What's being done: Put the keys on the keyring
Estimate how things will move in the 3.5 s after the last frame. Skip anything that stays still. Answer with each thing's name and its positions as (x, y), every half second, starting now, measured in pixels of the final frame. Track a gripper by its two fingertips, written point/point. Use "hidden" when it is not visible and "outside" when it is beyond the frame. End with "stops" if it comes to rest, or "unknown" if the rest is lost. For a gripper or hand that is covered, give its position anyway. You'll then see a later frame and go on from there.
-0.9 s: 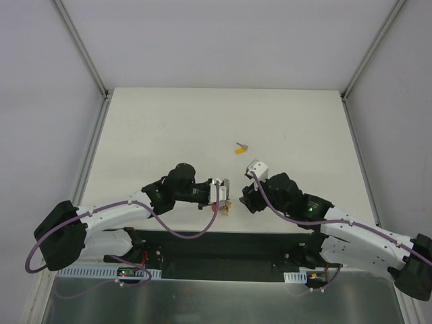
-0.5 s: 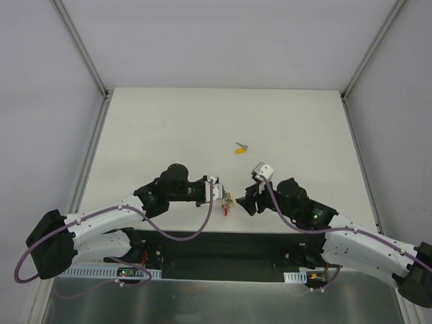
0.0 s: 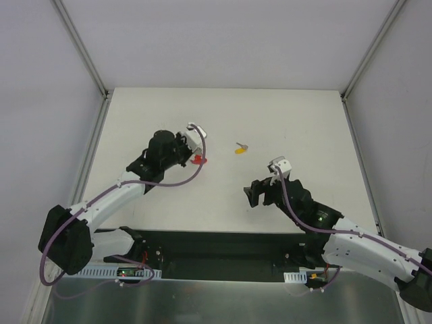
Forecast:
red-handled metal keyring with keys: (197, 155) (186, 137) (180, 153) stops
robot's left gripper: (194, 145)/(194, 145) (180, 134)/(181, 134) (177, 150)/(179, 151) (164, 142)/(182, 147) (138, 140)/(165, 144) (121, 152)/(148, 154) (108, 157)/(136, 154) (107, 158)/(134, 155)
robot's right gripper: (245, 188)/(265, 179) (265, 185)/(288, 181) (275, 185)/(299, 183) (277, 179)/(302, 181) (262, 167)/(288, 166) (300, 147)/(323, 157) (349, 167)/(374, 185) (348, 179)/(374, 195)

